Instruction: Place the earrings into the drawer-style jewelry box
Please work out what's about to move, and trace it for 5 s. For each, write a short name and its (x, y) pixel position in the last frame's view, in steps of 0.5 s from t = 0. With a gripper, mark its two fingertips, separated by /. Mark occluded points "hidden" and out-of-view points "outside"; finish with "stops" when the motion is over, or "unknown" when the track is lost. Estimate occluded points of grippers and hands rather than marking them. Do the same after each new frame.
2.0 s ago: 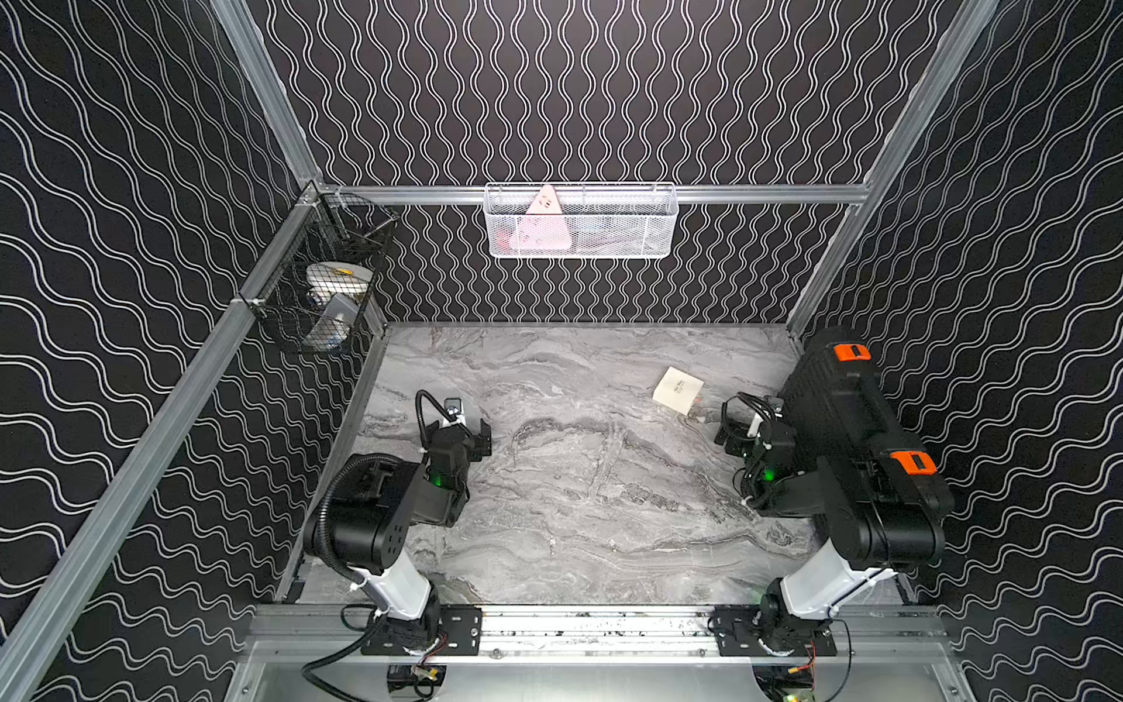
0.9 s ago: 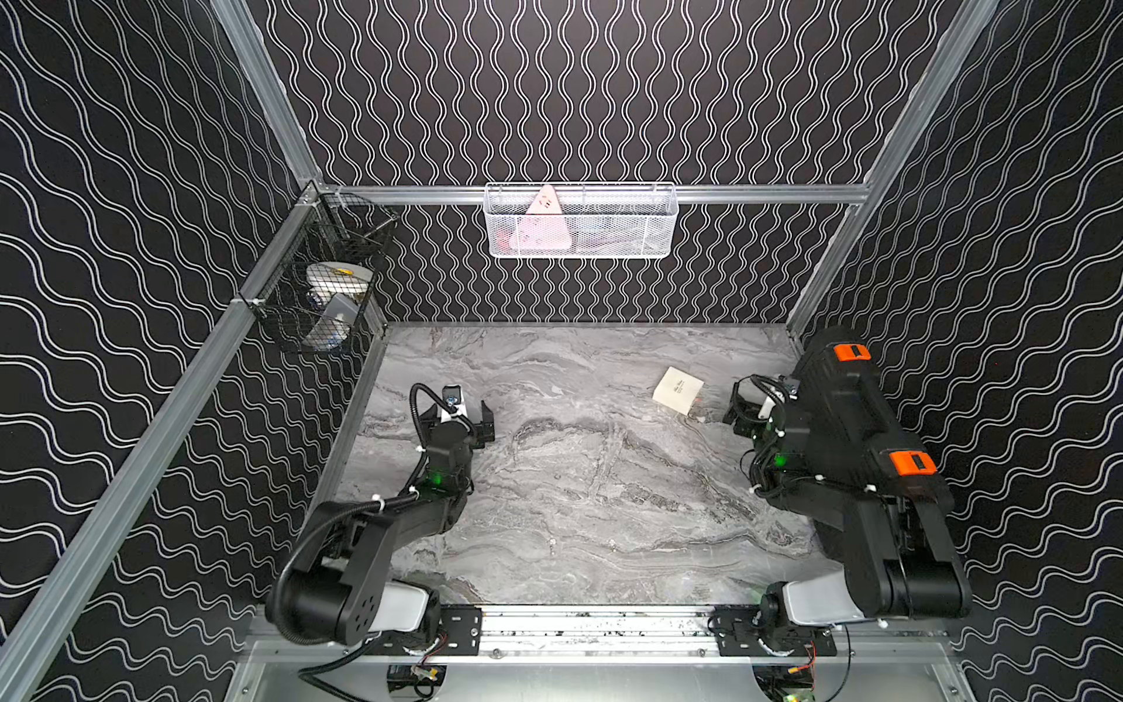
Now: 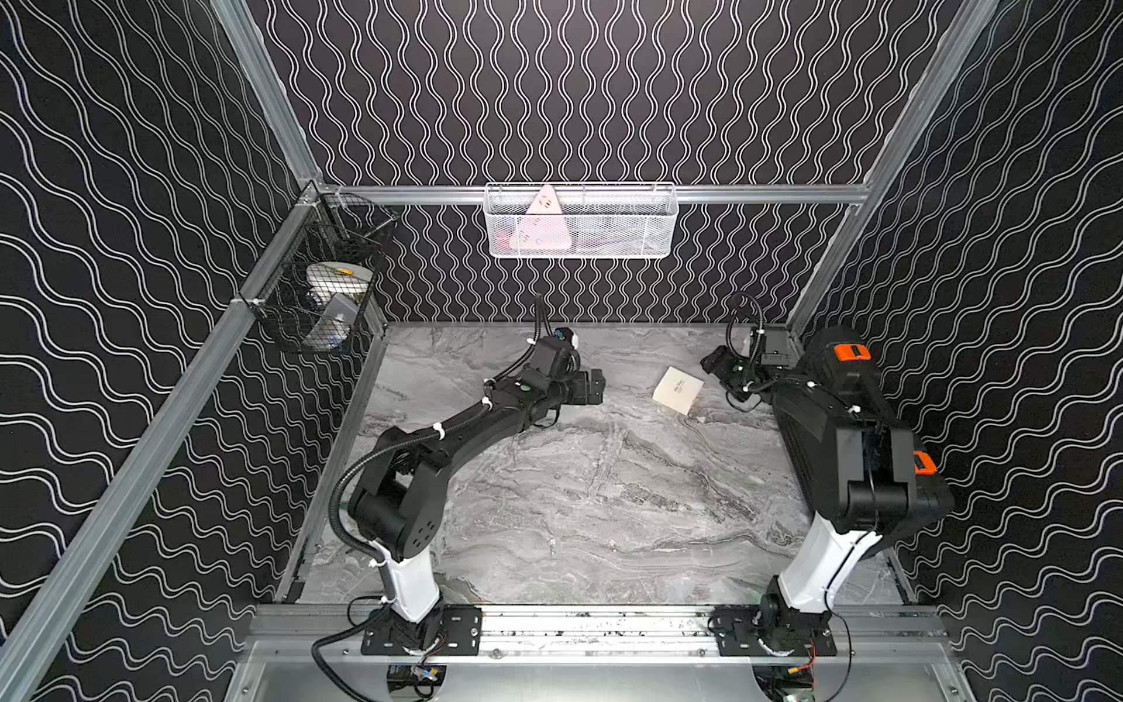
cream drawer-style jewelry box: (677, 390) (670, 390) (629, 405) (598, 414) (598, 414) (598, 414) (600, 414) (602, 414) (611, 416) stops
robot's left gripper: (566, 381)/(605, 382) (595, 394)/(630, 392) (585, 397)/(619, 392) (567, 413)/(594, 405) stops
robot's right gripper: (702, 362)/(723, 380) (678, 379)/(696, 394) (634, 389)/(650, 397) (616, 406)/(629, 415) (621, 410)/(626, 414) (620, 415)/(622, 417) (620, 417)/(620, 417) (627, 418)/(627, 418) (646, 421)/(646, 421) (655, 424)/(656, 424) (659, 425)/(659, 425)

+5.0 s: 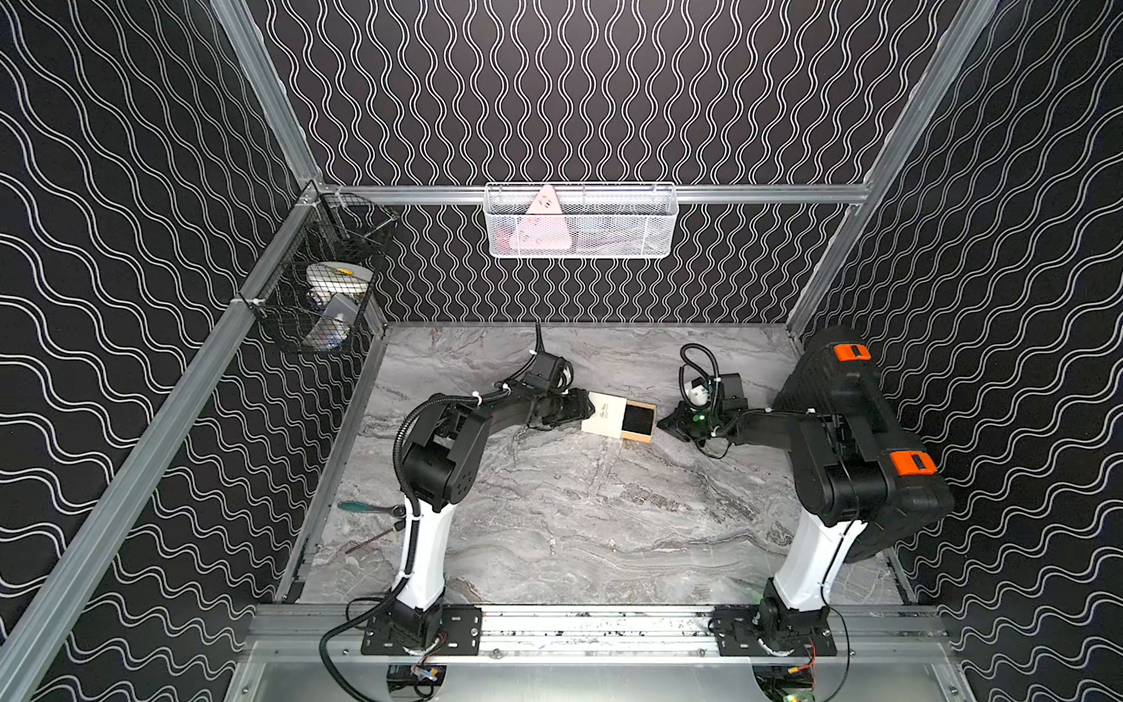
robot's left gripper: (572, 415)/(592, 410) (571, 415)/(591, 410) (565, 417)/(590, 411) (562, 406)/(588, 400) (543, 444)/(570, 439) (535, 469)/(564, 467) (532, 485)/(559, 486) stops
robot's right gripper: (659, 425)/(659, 425) (661, 426)/(661, 426) (664, 421)/(666, 422) (660, 413)/(666, 418) (631, 406)/(637, 410) (628, 449)/(635, 452) (615, 532)/(624, 534) (609, 541)/(619, 543) (614, 546)/(624, 548) stops

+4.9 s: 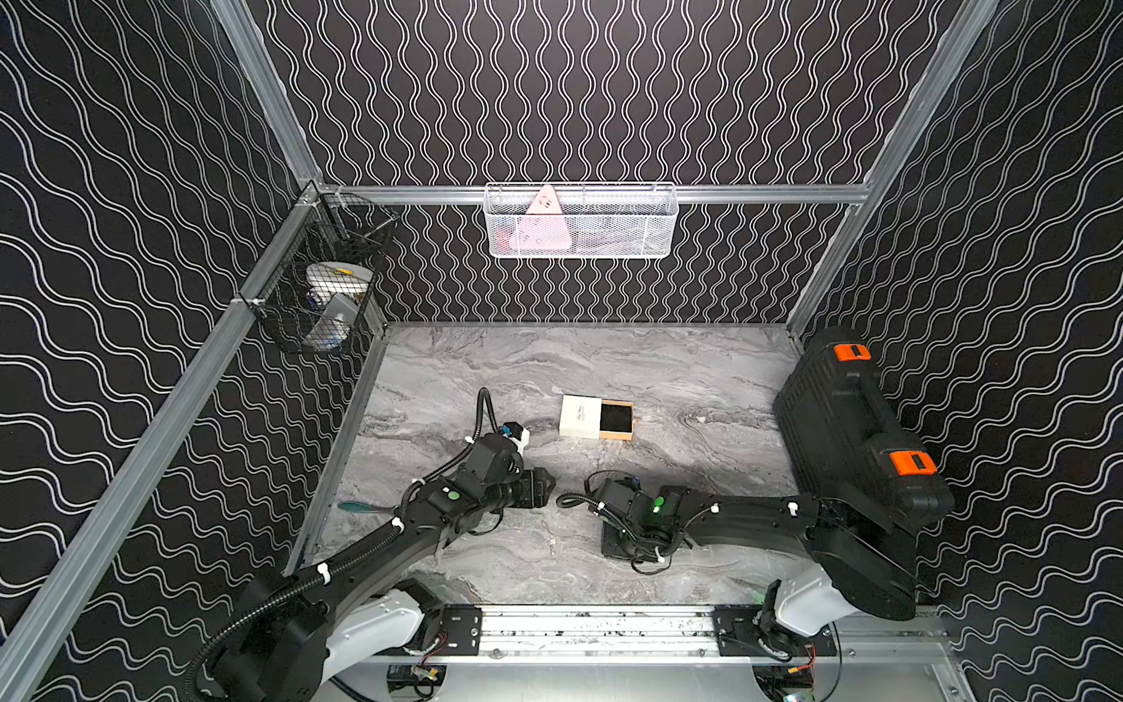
robot's left gripper: (528, 482)/(555, 483) (526, 482)/(554, 483) (526, 482)/(554, 483) (528, 482)/(556, 484) (557, 496)/(582, 501) (591, 508)/(605, 512) (600, 513)/(611, 516) (607, 512)/(615, 514) (610, 513)/(613, 514) (610, 513)/(611, 513) (615, 502)/(616, 502)
robot's right gripper: (611, 550)/(617, 551) (607, 549)/(614, 550) (606, 548)/(613, 549) (609, 547)/(612, 548) (619, 526)/(622, 528) (614, 510)/(616, 512) (614, 507)/(616, 509) (614, 506)/(617, 508) (614, 507)/(615, 508) (612, 504)/(616, 508) (630, 471)/(638, 475)

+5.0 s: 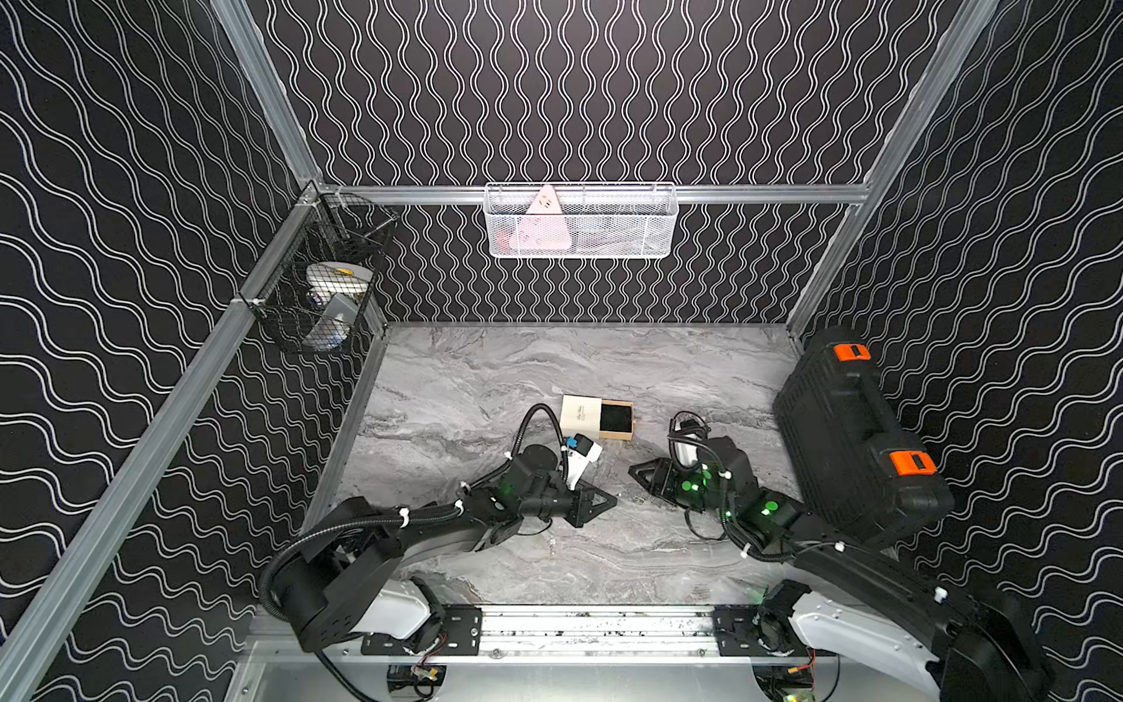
small pearl earring: (619, 498) (630, 488) (625, 476) (625, 478) (625, 480) (625, 482) (626, 482) (624, 470) (622, 455) (620, 440) (621, 426)
robot's left gripper: (615, 502)/(616, 502) (625, 493)/(626, 494) (620, 482)/(620, 483) (620, 485)/(620, 486) (621, 487)/(621, 487) (622, 488)/(622, 488) (623, 487)/(623, 487) (623, 487)/(623, 487) (608, 459)/(614, 465) (565, 428)/(580, 432) (552, 440)/(568, 445)
robot's right gripper: (630, 471)/(638, 475) (633, 488)/(639, 473) (628, 493)/(632, 475) (627, 481)/(631, 463) (628, 484)/(631, 468) (627, 491)/(628, 475) (628, 489)/(629, 477) (629, 485)/(629, 479) (629, 476)/(629, 472) (623, 435)/(624, 433) (625, 405)/(626, 404)

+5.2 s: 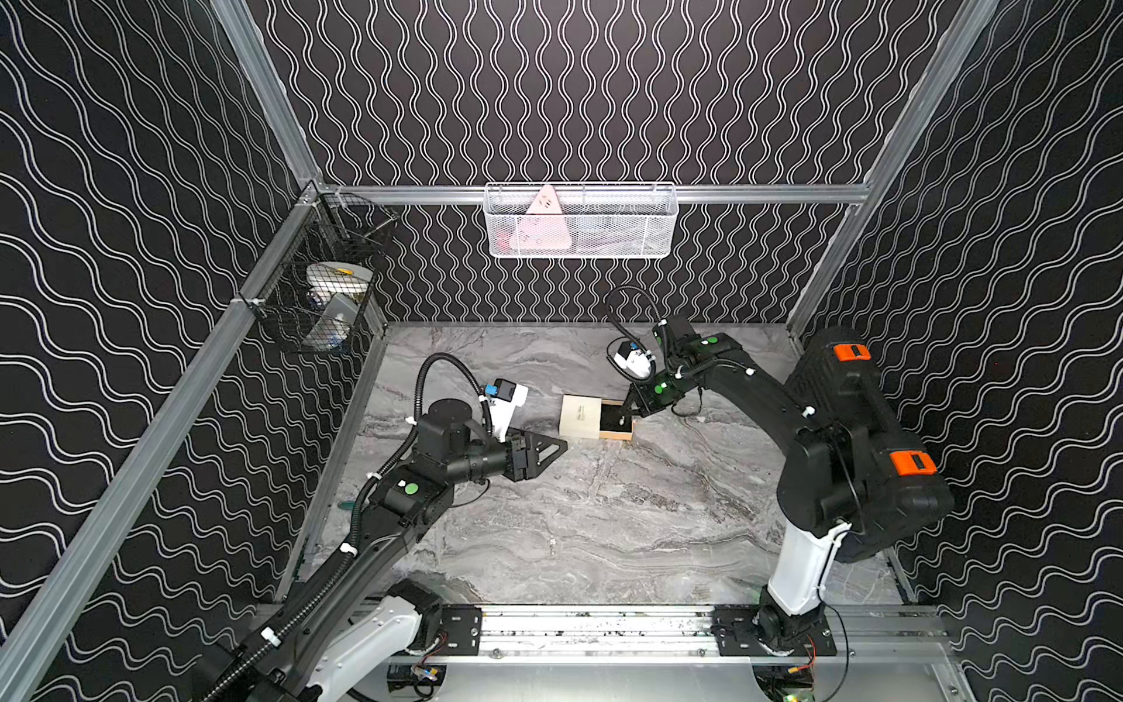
robot's left gripper: (551, 441)/(567, 446) (550, 445)/(566, 449) (545, 458)/(562, 456) (542, 464)/(560, 462) stops

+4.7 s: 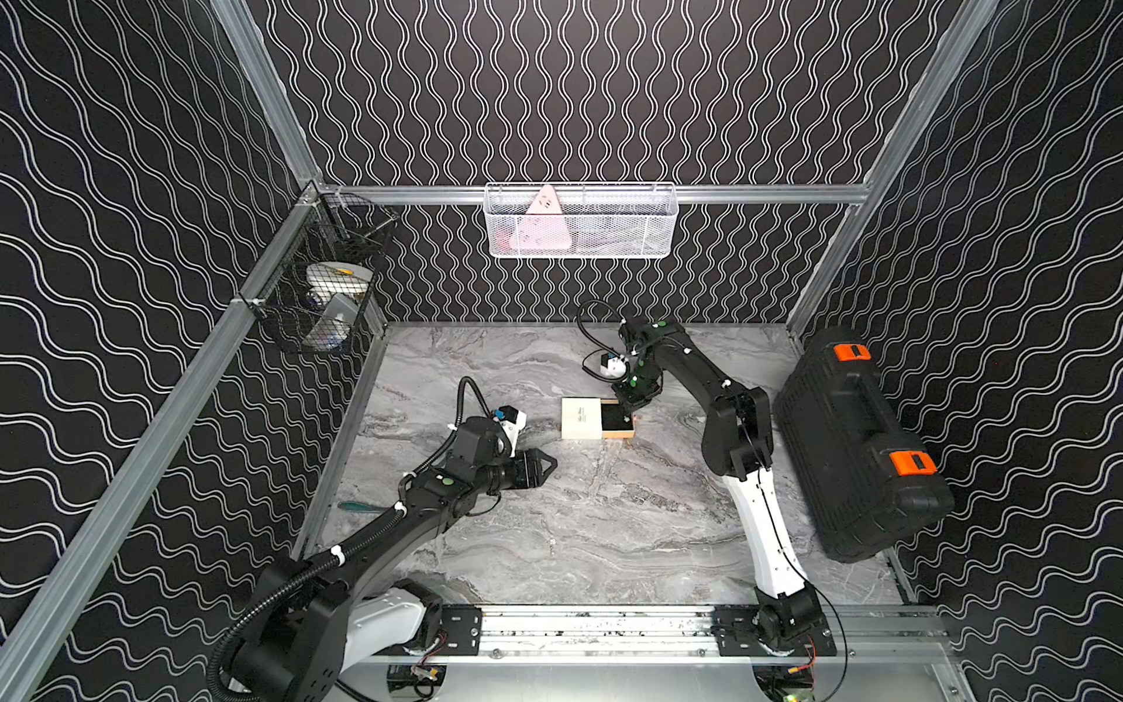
robot's left gripper: (537, 465)/(556, 463) (537, 465)/(556, 463) (536, 465)/(556, 464) (535, 466)/(555, 464) (535, 465)/(555, 464) (535, 464)/(555, 463) (533, 473)/(554, 472) (510, 491)/(533, 488) (506, 484)/(530, 482) stops
robot's right gripper: (621, 415)/(623, 414) (620, 416)/(622, 415) (618, 418)/(623, 415) (614, 406)/(622, 403) (614, 408)/(619, 407) (614, 409)/(619, 409) (618, 389)/(634, 387) (599, 501)/(611, 496) (567, 567)/(574, 544) (554, 559)/(557, 544) (552, 565)/(554, 550)

